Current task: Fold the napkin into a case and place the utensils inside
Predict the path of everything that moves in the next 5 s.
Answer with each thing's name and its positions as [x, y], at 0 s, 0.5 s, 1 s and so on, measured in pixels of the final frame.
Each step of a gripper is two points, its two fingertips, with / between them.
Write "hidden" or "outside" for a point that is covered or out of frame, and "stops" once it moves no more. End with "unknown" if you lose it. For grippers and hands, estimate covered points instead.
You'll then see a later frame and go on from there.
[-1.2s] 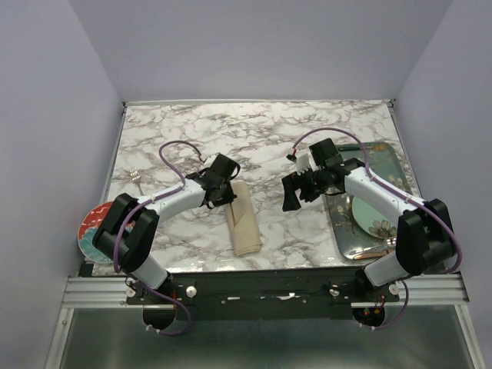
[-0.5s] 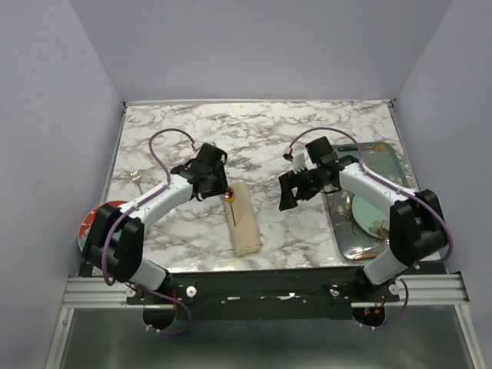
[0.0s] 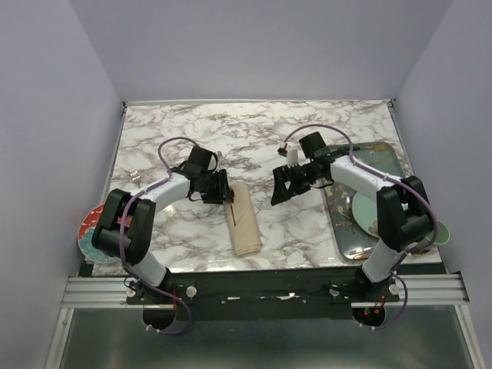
gold spoon: [231, 208] [240, 198] stops
silver fork: [141, 190] [141, 190] [141, 190] [141, 190] [141, 190] [142, 191] [198, 172] [252, 175] [250, 179] [250, 182] [251, 187]
robot's left gripper: [223, 202]/[233, 200] [235, 189]/[245, 187] [150, 153]/[164, 150] [126, 184]/[135, 182] [136, 188]/[143, 186] [142, 190]/[143, 189] [208, 153]/[208, 153] [252, 171]/[252, 171] [250, 170]/[250, 170] [250, 175]/[250, 175] [252, 182]/[252, 182]
robot's right gripper: [272, 203]/[286, 197] [272, 199]/[285, 193] [275, 193]/[289, 183] [278, 195]/[293, 185] [280, 196]/[295, 186] [280, 196]/[295, 186] [280, 196]/[295, 186] [273, 194]/[285, 191] [260, 189]/[269, 192] [258, 184]/[266, 188] [258, 185]/[263, 187]

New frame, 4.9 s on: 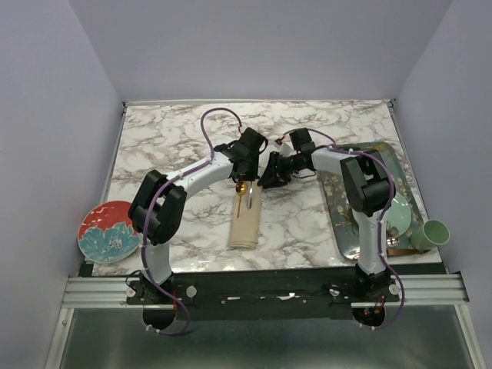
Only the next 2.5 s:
silver fork: [251, 187] [251, 189] [251, 195] stops
robot's left gripper: [252, 179]/[252, 179] [252, 193]/[252, 193] [252, 200]/[252, 200] [252, 202]/[252, 202] [248, 205]/[254, 205] [238, 166]/[246, 166]

